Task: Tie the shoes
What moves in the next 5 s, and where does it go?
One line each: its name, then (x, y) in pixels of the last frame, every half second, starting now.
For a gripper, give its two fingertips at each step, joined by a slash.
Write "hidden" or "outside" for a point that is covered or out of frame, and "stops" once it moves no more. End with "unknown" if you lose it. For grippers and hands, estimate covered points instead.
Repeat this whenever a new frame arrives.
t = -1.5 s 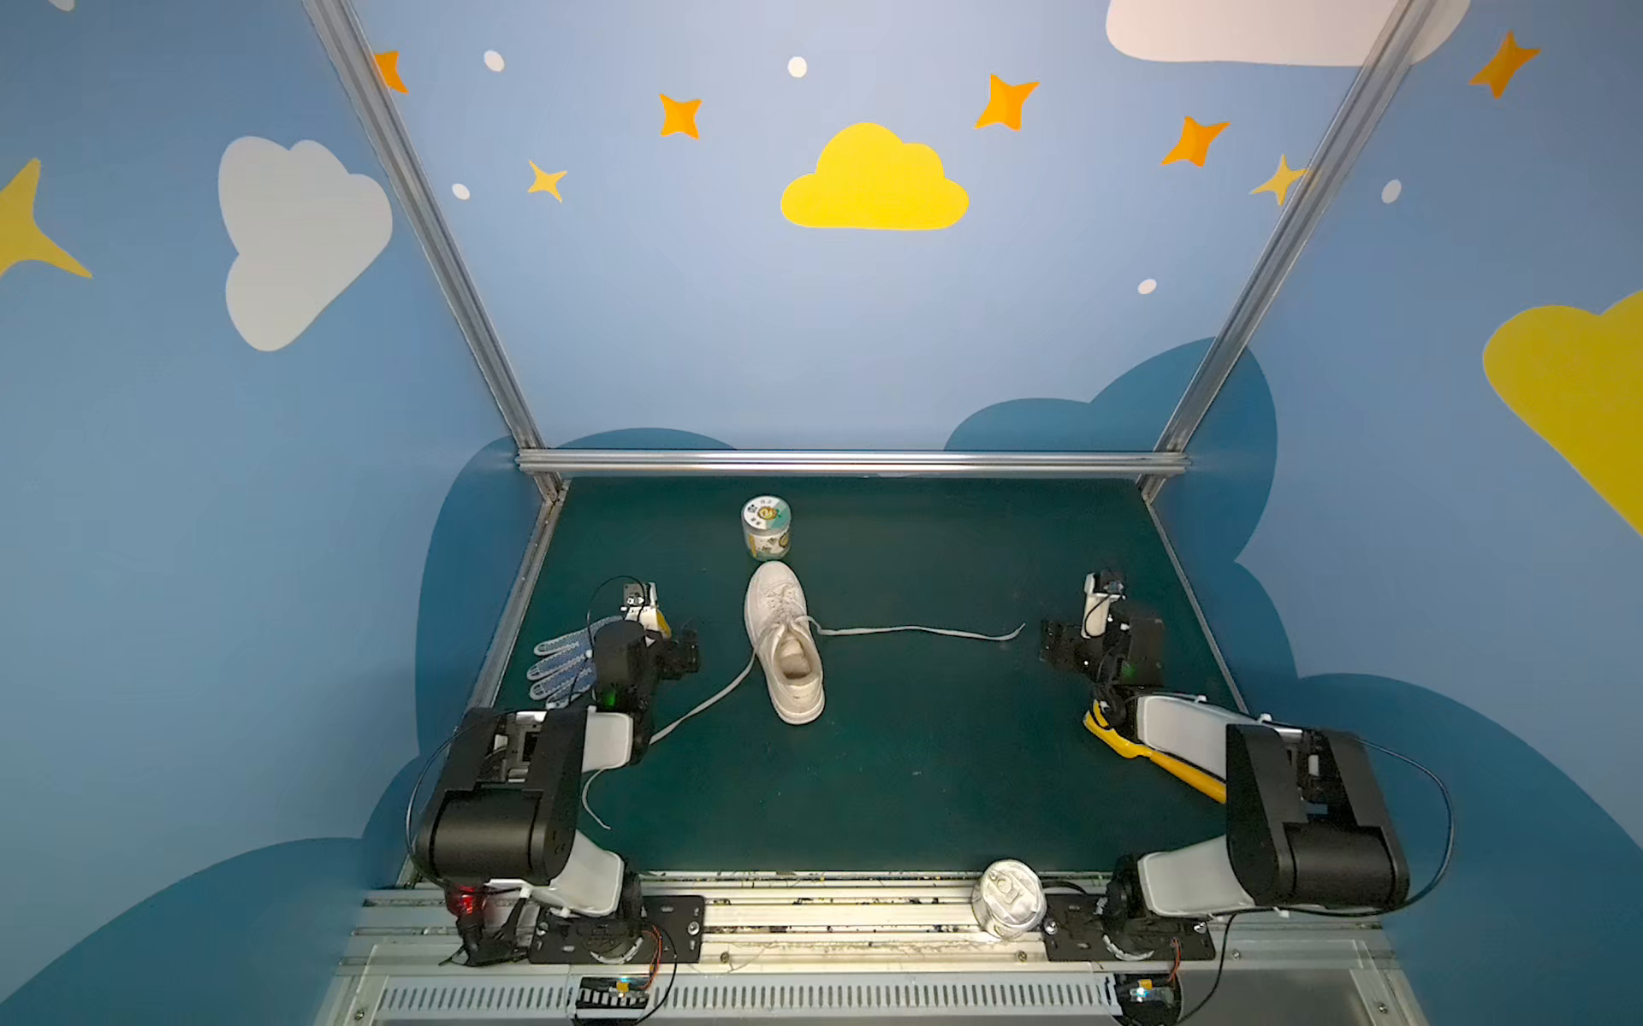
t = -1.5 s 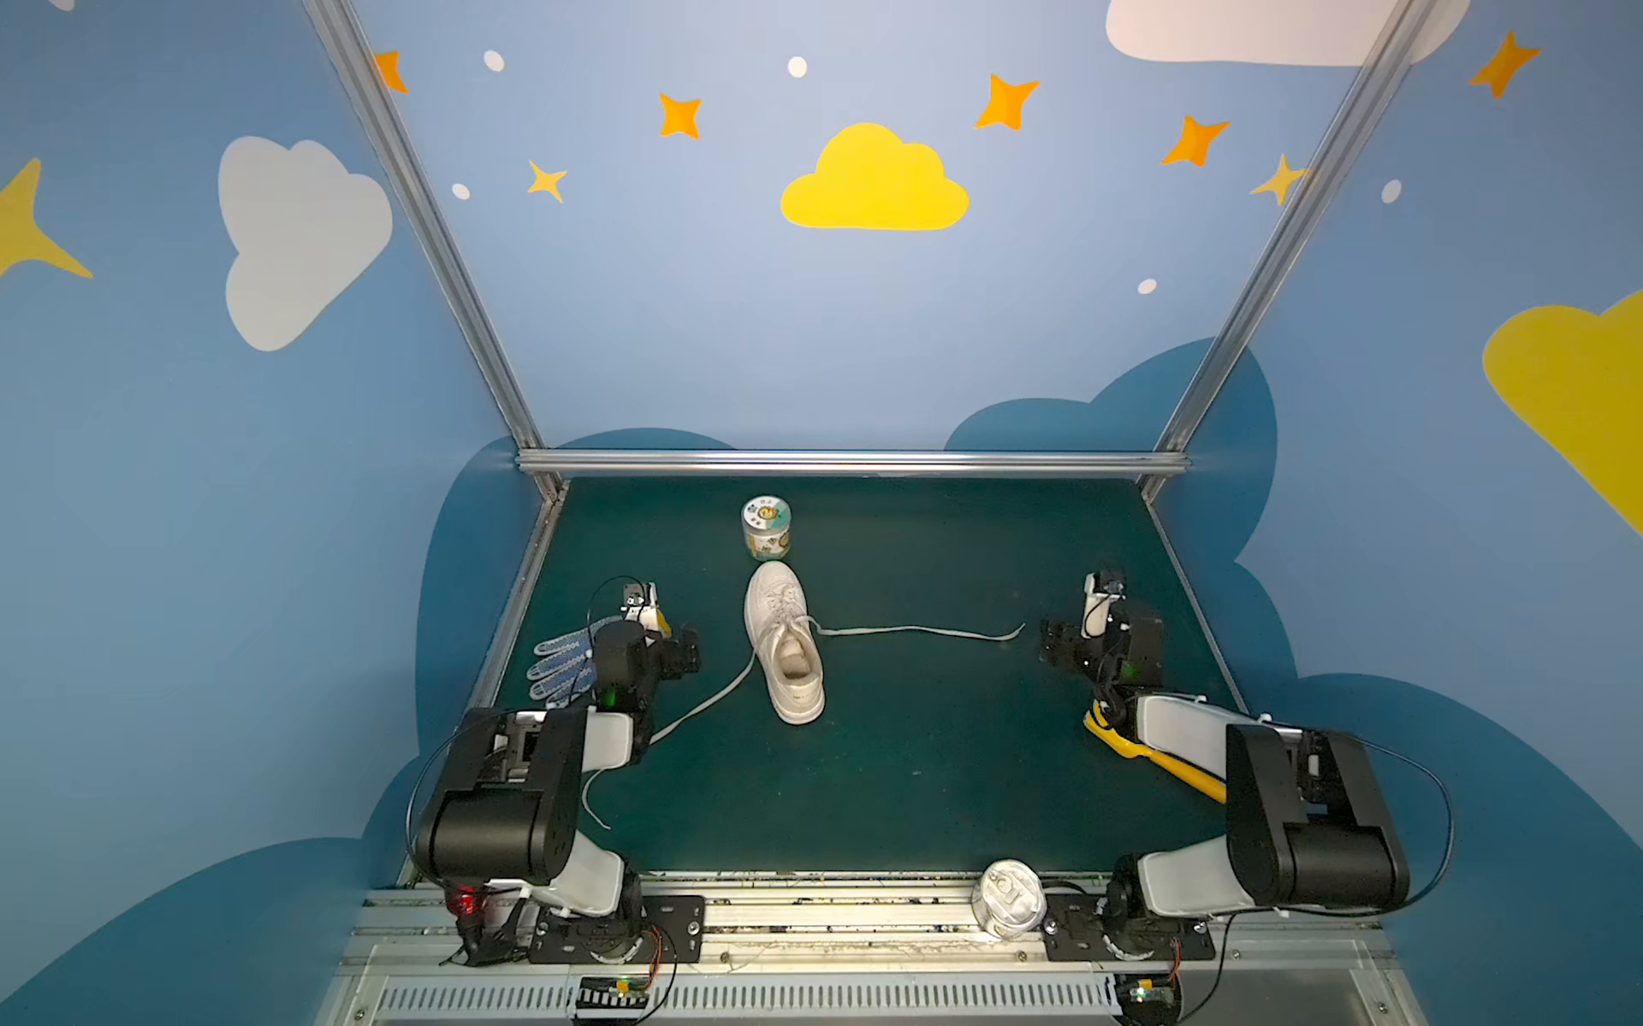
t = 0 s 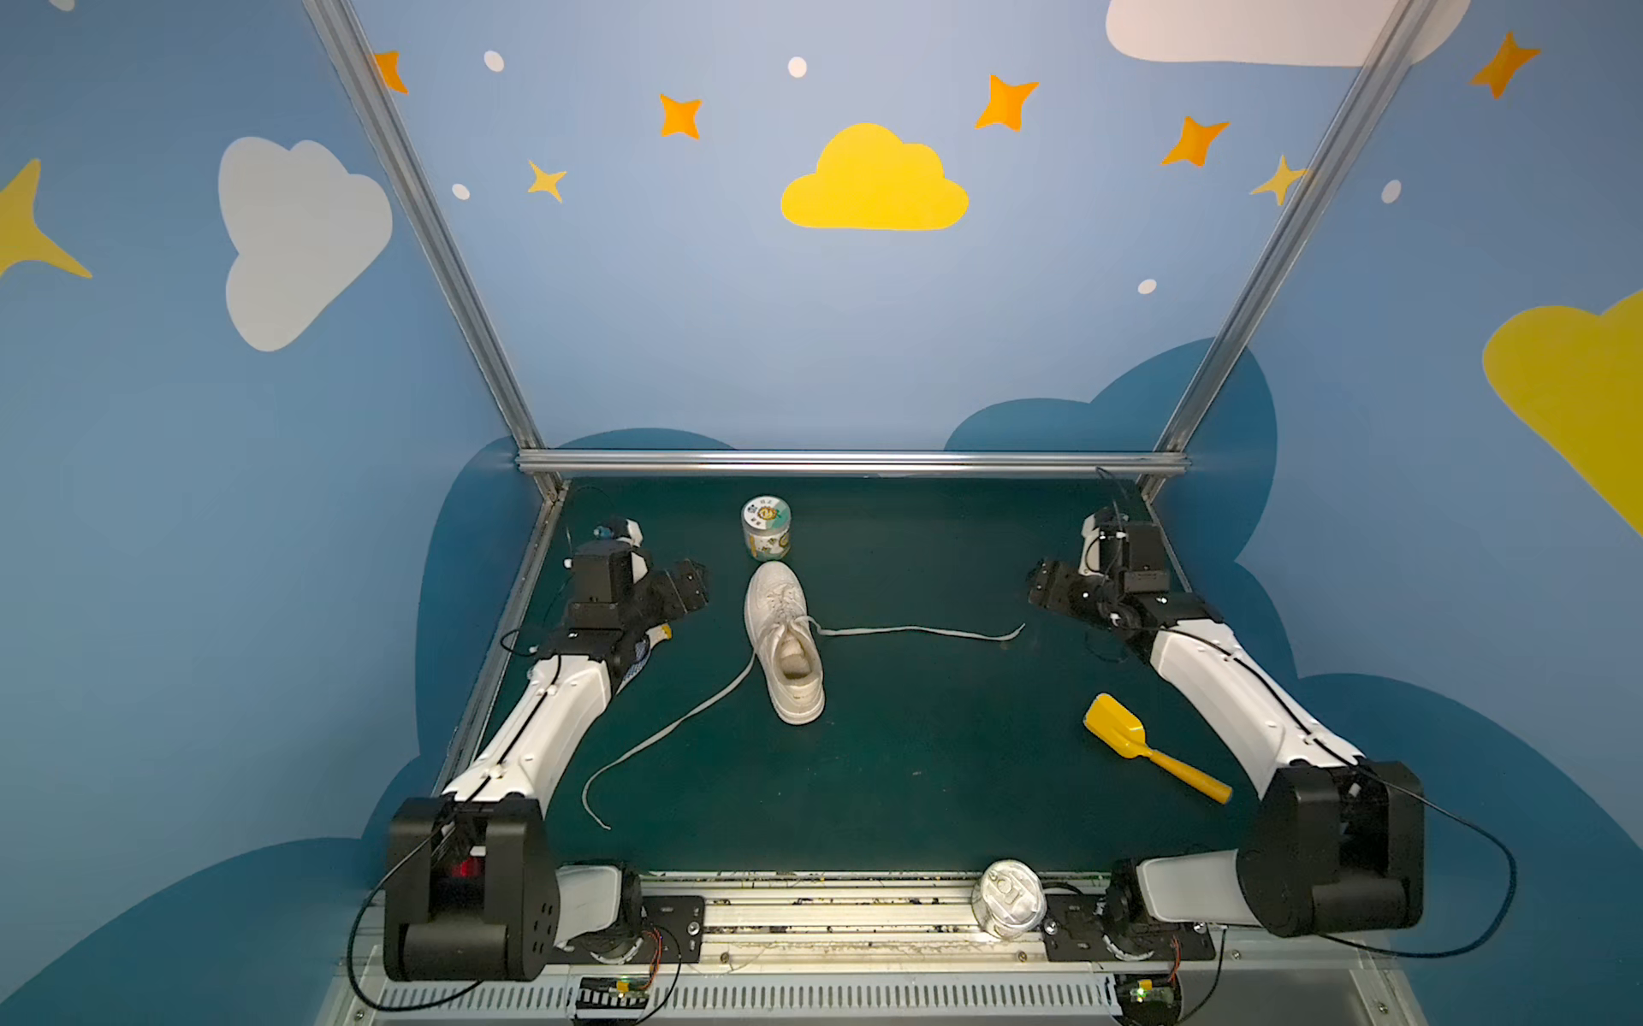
white sneaker: (783, 641) (791, 640) (799, 639) (830, 634) (853, 626) stops
white shoelace: (780, 641) (787, 640) (794, 639) (817, 633) (830, 628) stops
left gripper: (709, 595)/(706, 567) (735, 624)/(748, 587) (762, 653)/(790, 607) (796, 652)/(827, 606) (818, 643)/(851, 601) (818, 634)/(849, 597) (777, 626)/(805, 594) (735, 647)/(757, 618) (717, 649)/(738, 623) (713, 658)/(734, 633) (706, 669)/(729, 646)
right gripper: (1030, 598)/(1035, 567) (977, 624)/(962, 596) (924, 651)/(890, 625) (895, 665)/(854, 640) (895, 667)/(854, 643) (915, 665)/(874, 637) (981, 666)/(941, 625) (1024, 672)/(990, 625) (1044, 660)/(1020, 616) (1040, 652)/(1020, 615) (1032, 644)/(1017, 613)

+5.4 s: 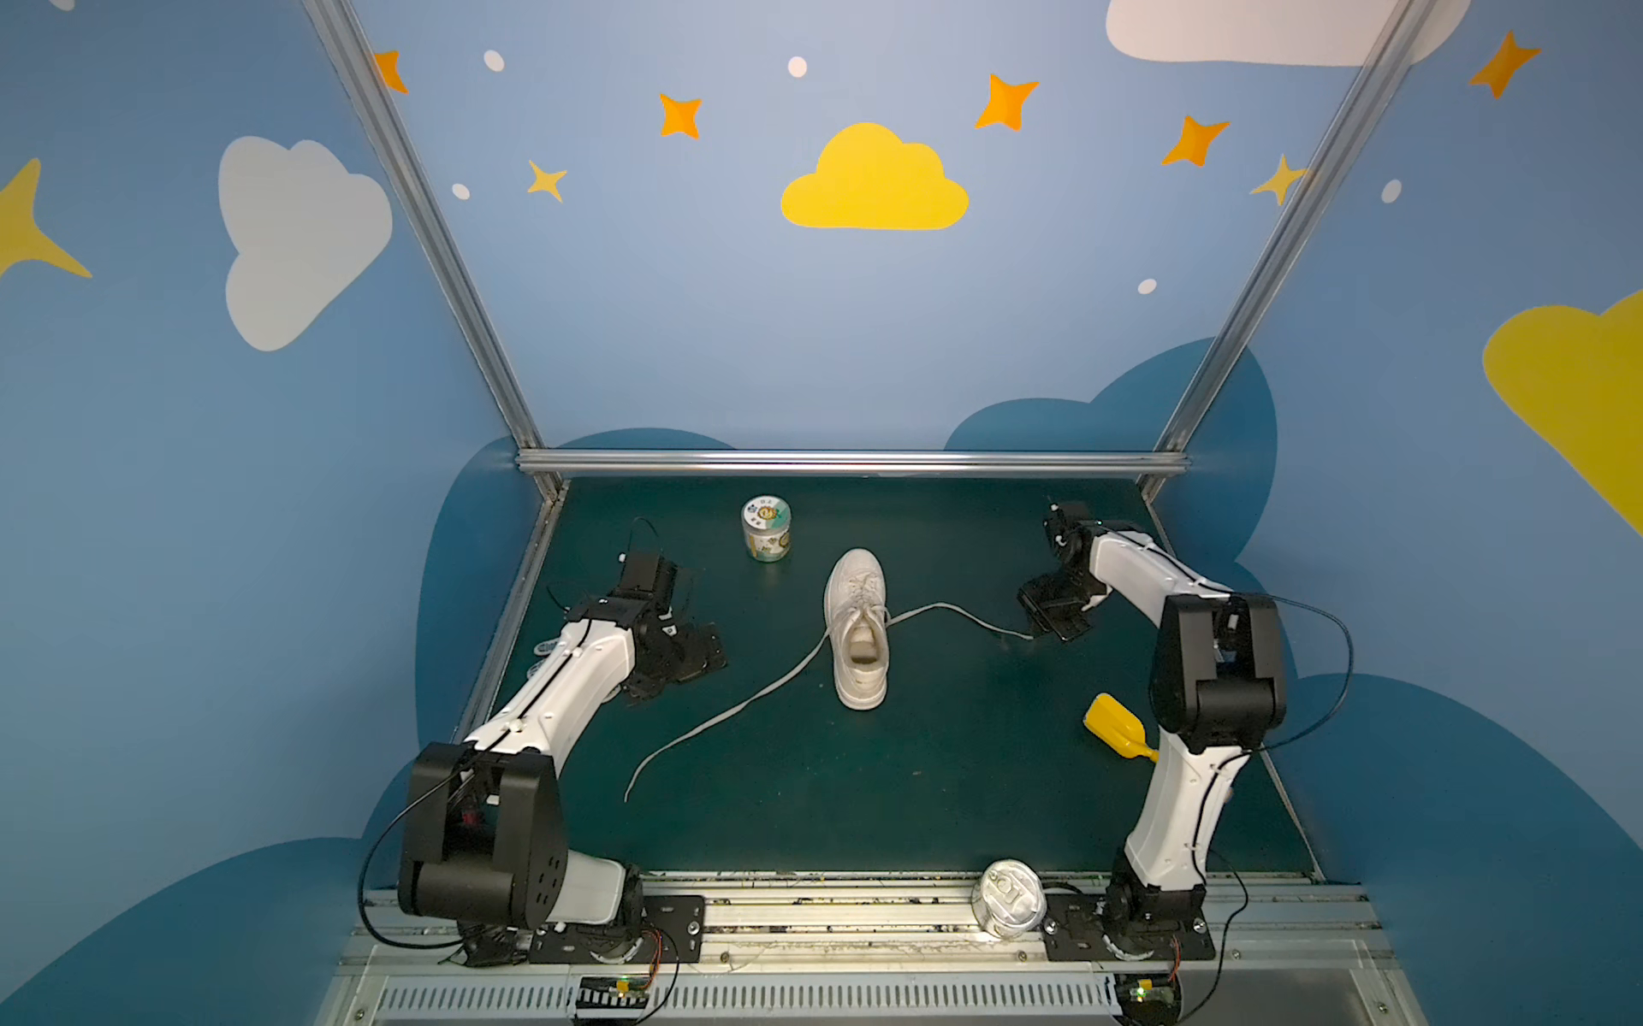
white shoelace: (832, 628) (832, 631) (821, 631) (806, 636) (778, 636) (774, 645) stops
left gripper: (701, 677)/(724, 654) (696, 690)/(716, 667) (698, 703)/(719, 680) (701, 716)/(721, 690) (701, 723)/(721, 700) (701, 724)/(721, 701) (701, 726)/(721, 703) (698, 726)/(719, 705) (690, 734)/(719, 712) (682, 748)/(713, 717) (668, 764)/(695, 747)
right gripper: (1035, 634)/(1027, 623) (1030, 554)/(1024, 546) (906, 518)/(906, 510) (786, 539)/(783, 531) (724, 554)/(721, 546) (709, 572)/(706, 564) (694, 589)/(691, 581) (716, 598)/(709, 580) (810, 551)/(803, 531) (850, 545)/(842, 525) (873, 540)/(866, 520)

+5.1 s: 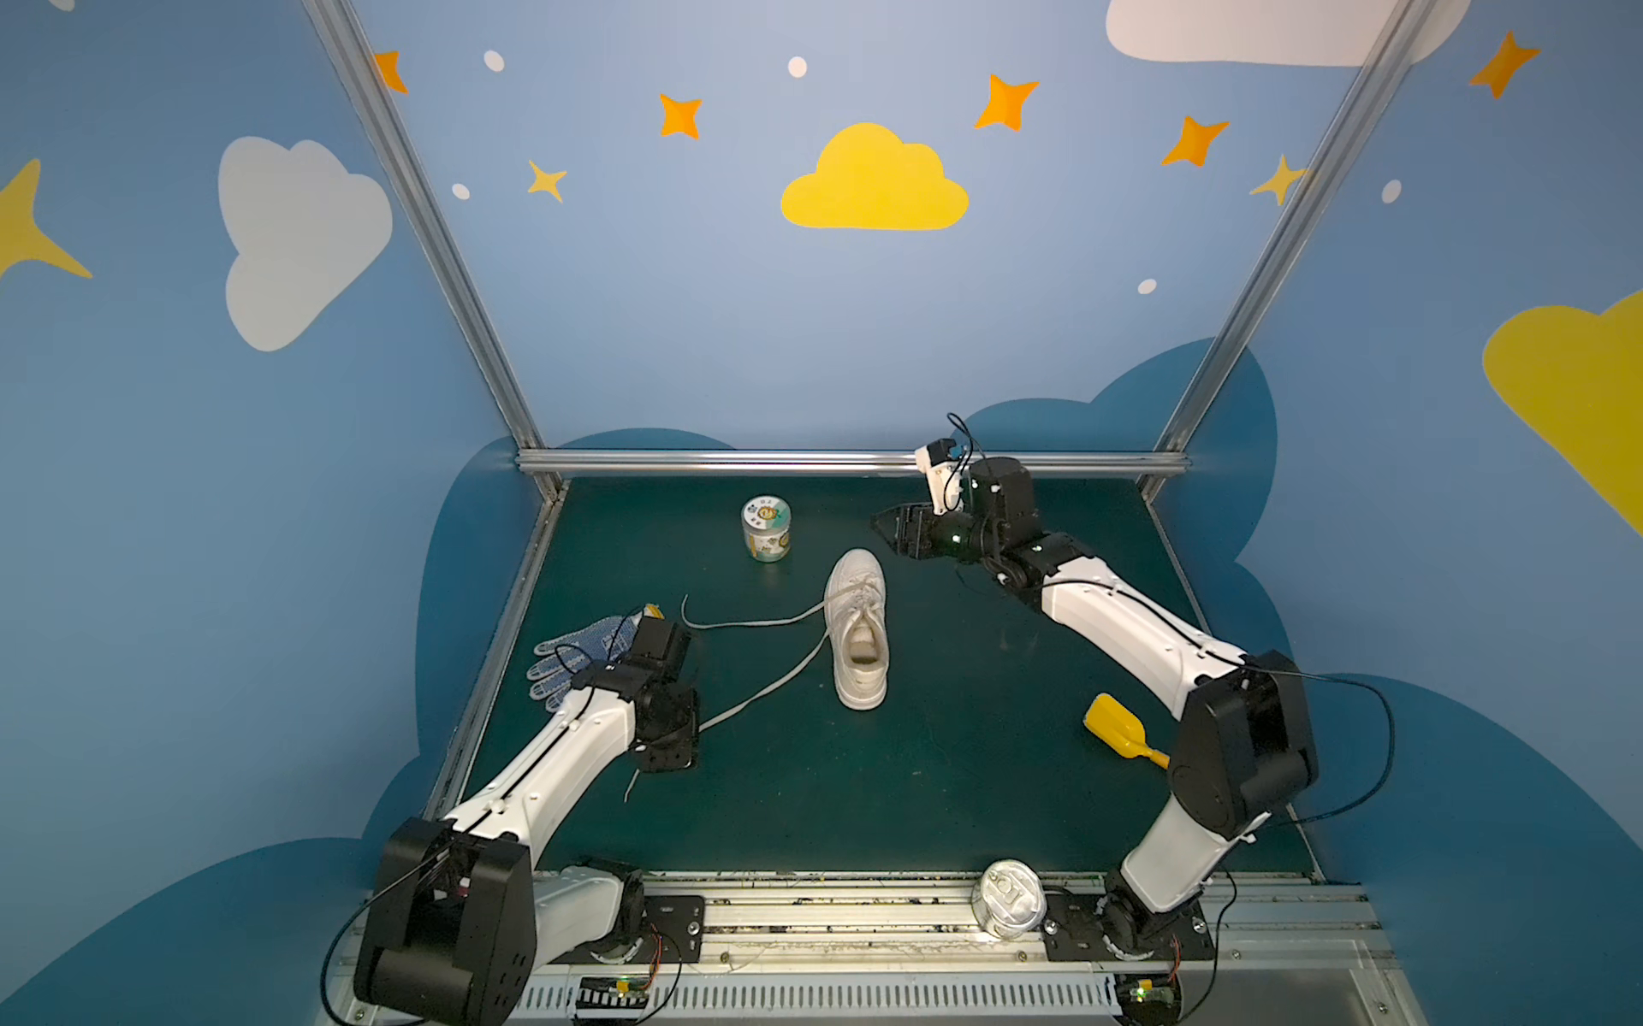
white shoelace: (770, 657) (770, 657) (770, 657) (770, 657) (770, 647) (783, 619) (814, 582) (845, 592) (855, 608) stops
left gripper: (665, 767)/(691, 754) (662, 759)/(688, 749) (667, 751)/(686, 745) (671, 745)/(682, 740) (673, 711)/(680, 706) (717, 606)/(725, 601) (829, 466)/(837, 463) (961, 547)/(969, 542) (999, 631)/(1006, 626) (988, 662)/(1017, 646) (976, 618)/(999, 603)
right gripper: (878, 539)/(870, 518) (888, 544)/(880, 523) (890, 546)/(883, 525) (893, 549)/(885, 529) (908, 560)/(901, 539) (949, 581)/(942, 555) (1005, 609)/(1000, 578) (1073, 610)/(1076, 580) (1101, 613)/(1106, 582) (1094, 613)/(1099, 582) (1076, 618)/(1081, 587)

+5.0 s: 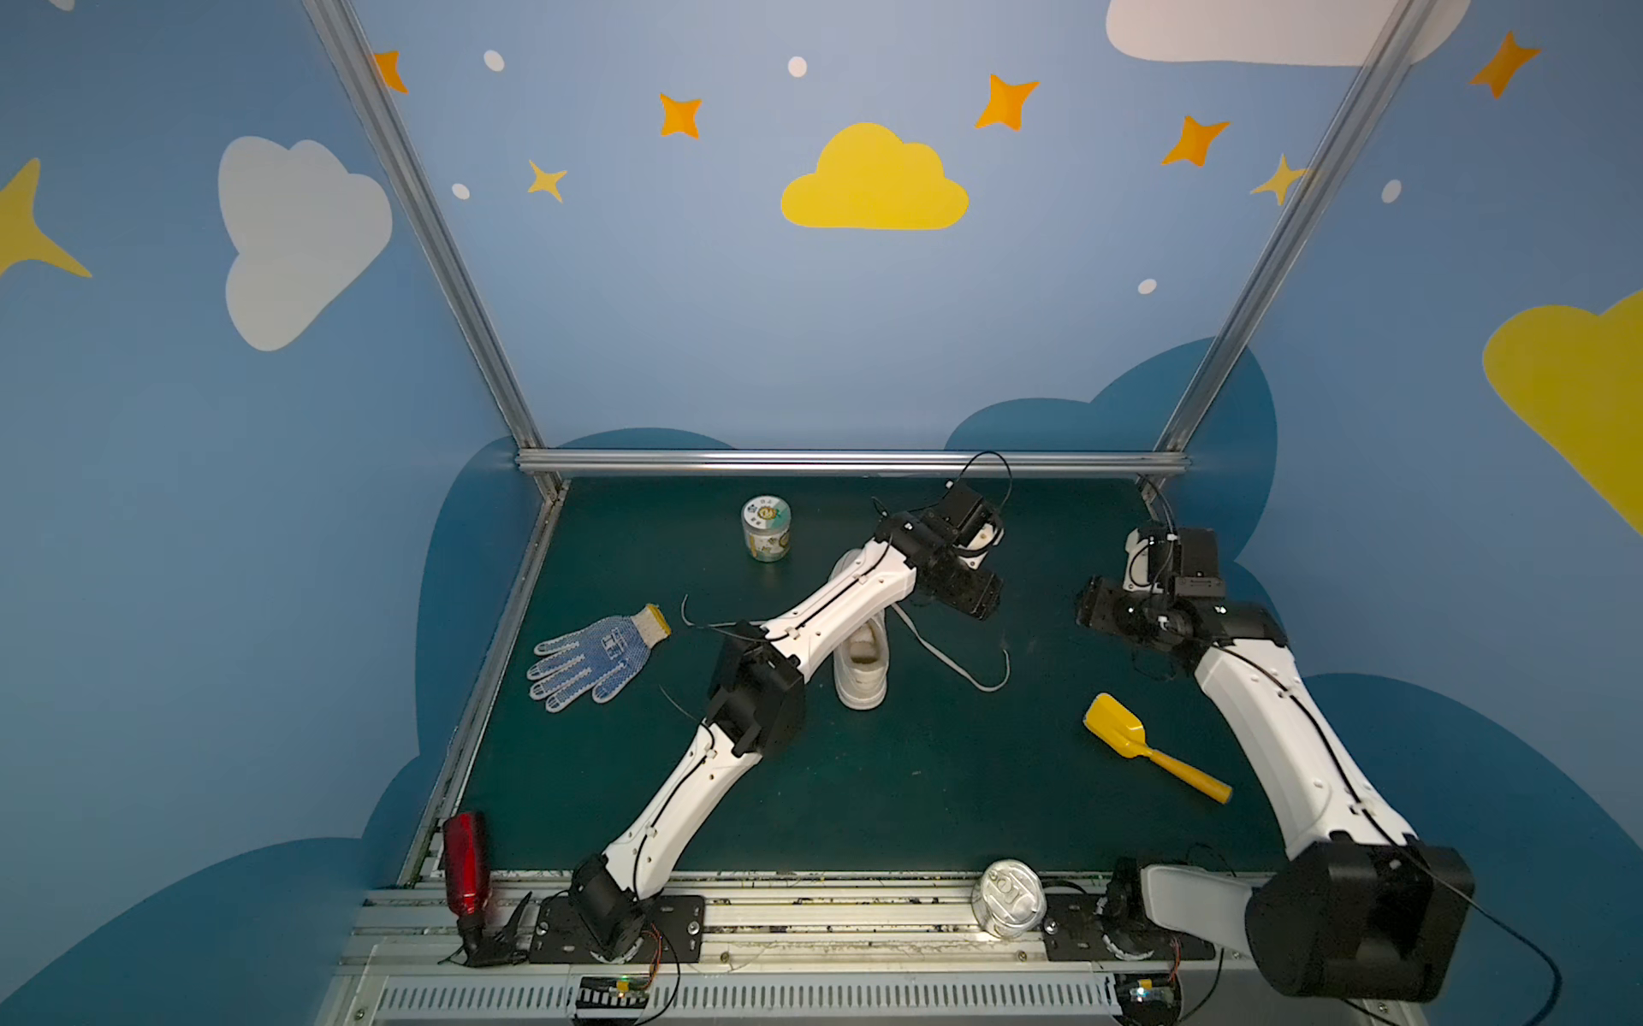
left gripper: (976, 618)/(999, 603) (926, 565)/(948, 549) (860, 573)/(879, 558) (835, 603)/(853, 590) (833, 611)/(851, 598) (834, 616)/(852, 603) (834, 616)/(852, 603) (835, 616)/(853, 603) (839, 618)/(857, 603) (848, 614)/(866, 600) (850, 603)/(868, 591)
right gripper: (1076, 618)/(1081, 587) (1022, 626)/(1016, 606) (983, 640)/(964, 624) (994, 660)/(971, 645) (1004, 699)/(980, 682) (1002, 729)/(977, 712) (1003, 725)/(980, 711) (999, 721)/(985, 712) (979, 695)/(974, 687) (933, 616)/(931, 609) (904, 600)/(902, 592)

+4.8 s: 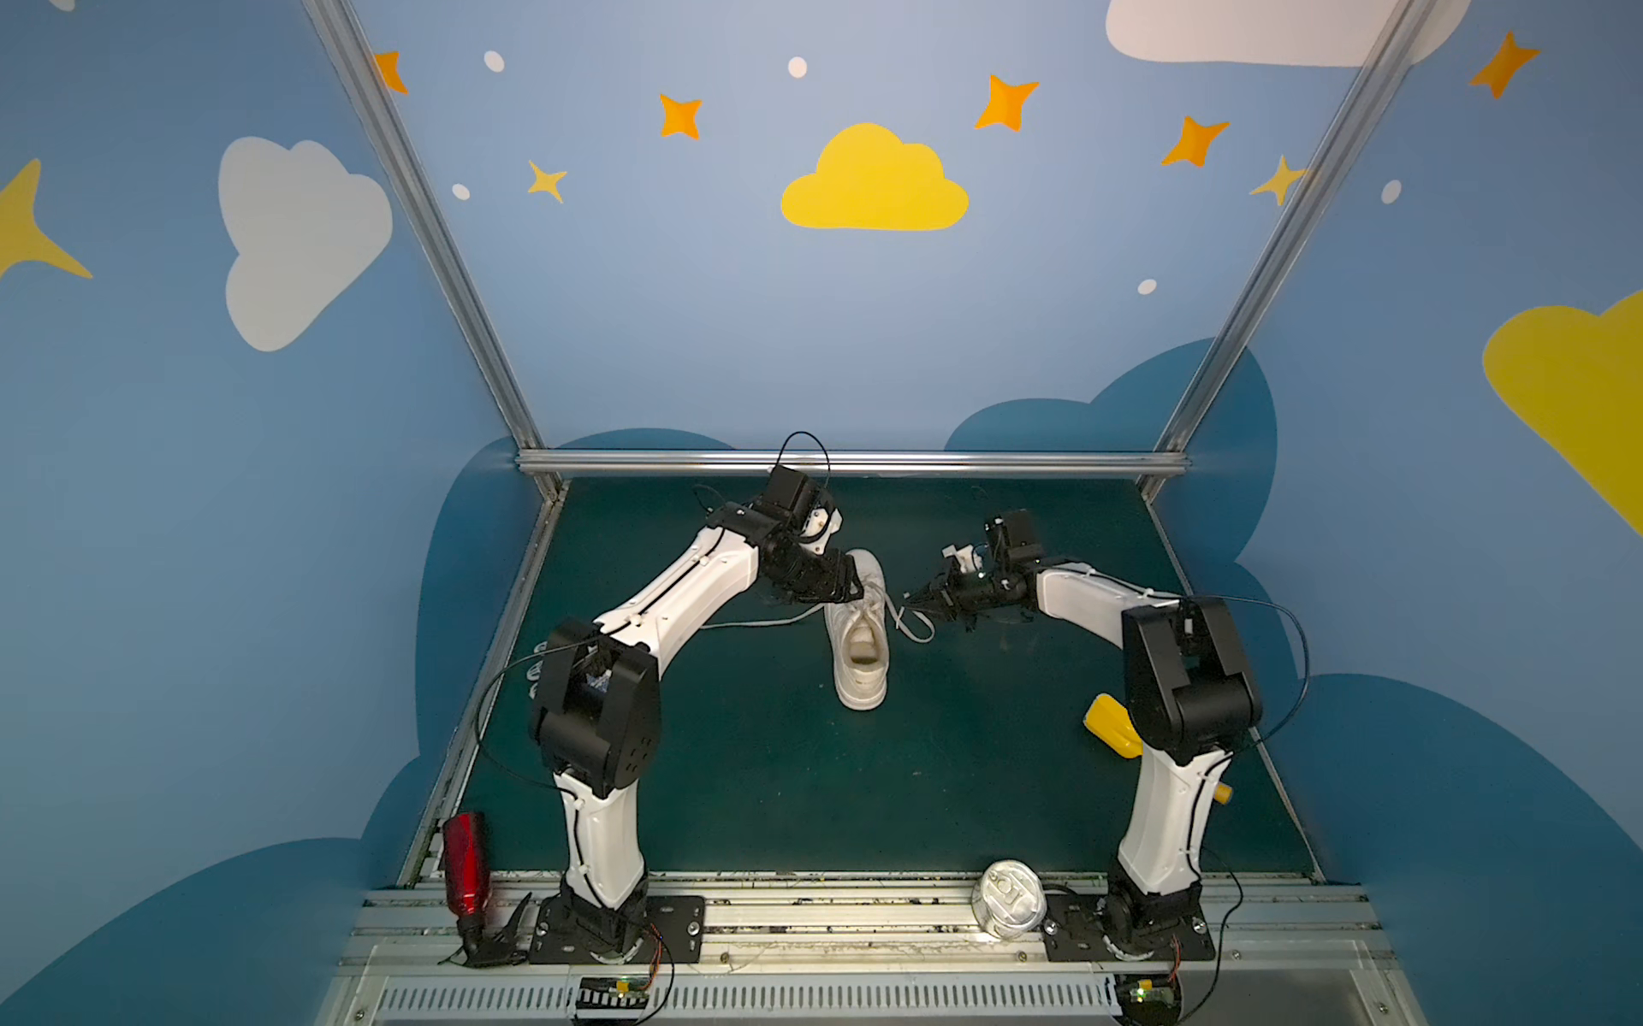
right gripper: (906, 603)/(904, 595) (901, 595)/(900, 587) (898, 591)/(898, 583) (889, 594)/(889, 587) (884, 599)/(884, 591) (883, 599)/(883, 591) (879, 591)/(879, 583) stops

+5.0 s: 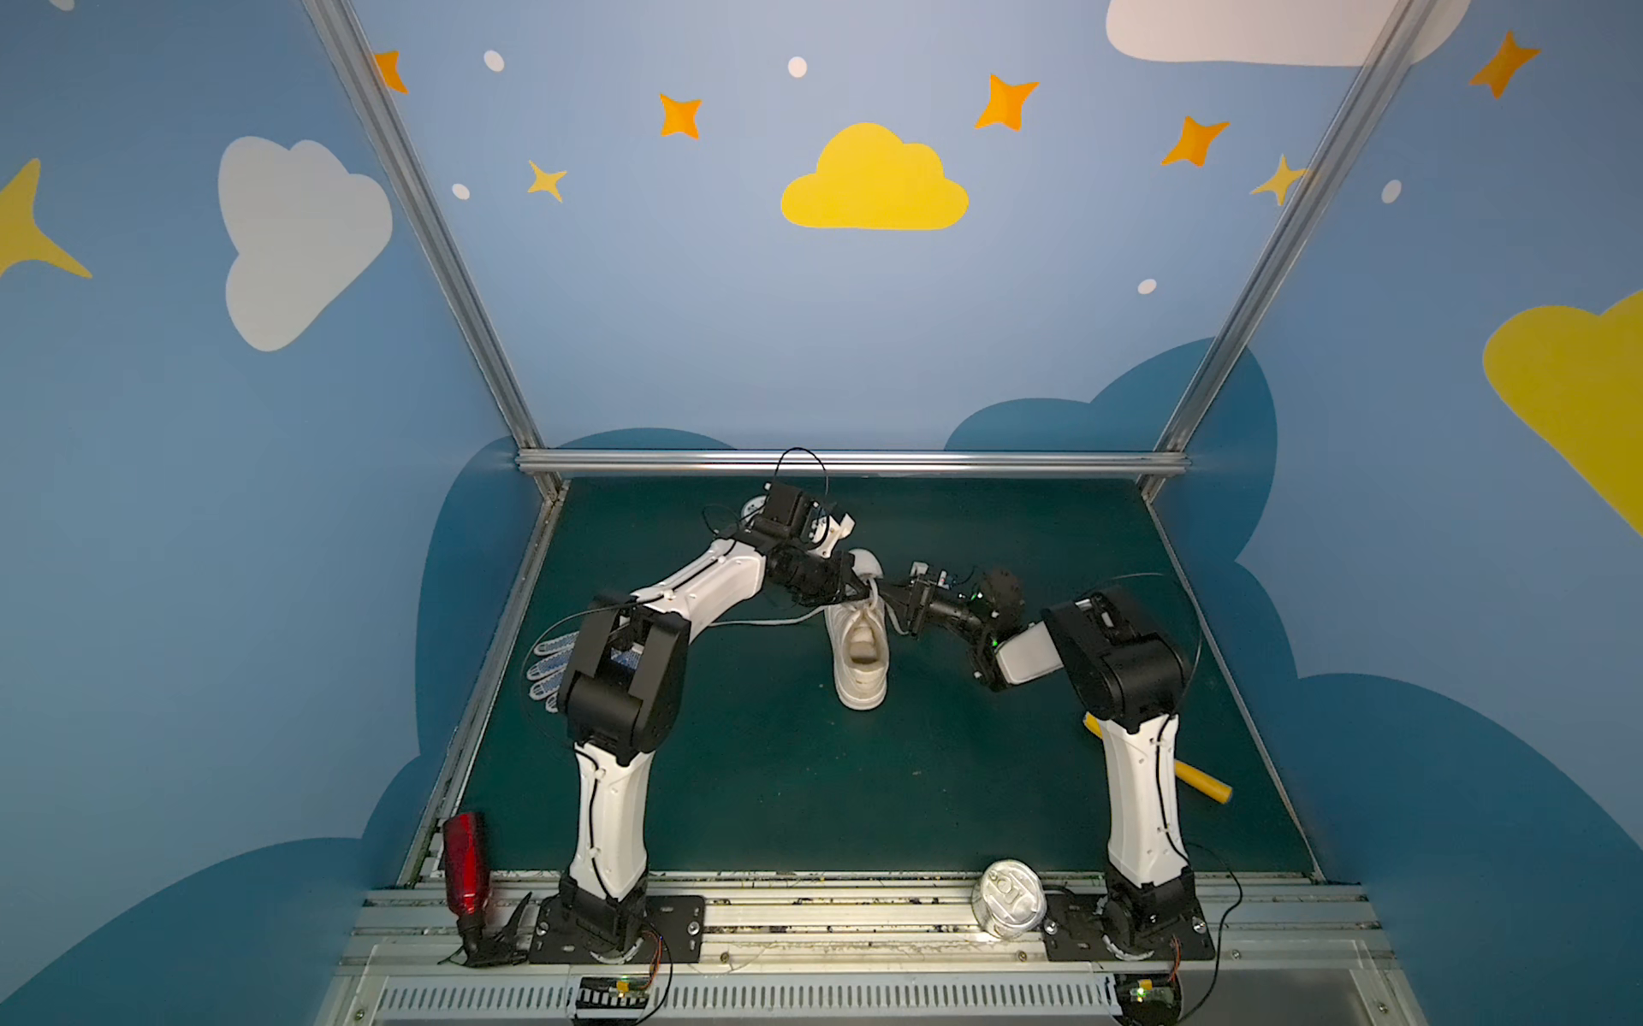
left gripper: (863, 595)/(870, 590) (855, 586)/(863, 581) (853, 563)/(859, 558) (864, 527)/(869, 522) (876, 515)/(881, 510) (883, 508)/(888, 503) (872, 519)/(882, 503) (826, 547)/(843, 529) (810, 589)/(831, 572) (801, 625)/(824, 610) (803, 623)/(824, 609)
right gripper: (873, 590)/(873, 577) (888, 608)/(888, 592) (911, 619)/(913, 601) (923, 603)/(926, 585) (906, 579)/(906, 561) (883, 541)/(882, 523) (873, 525)/(873, 516) (879, 532)/(879, 524) stops

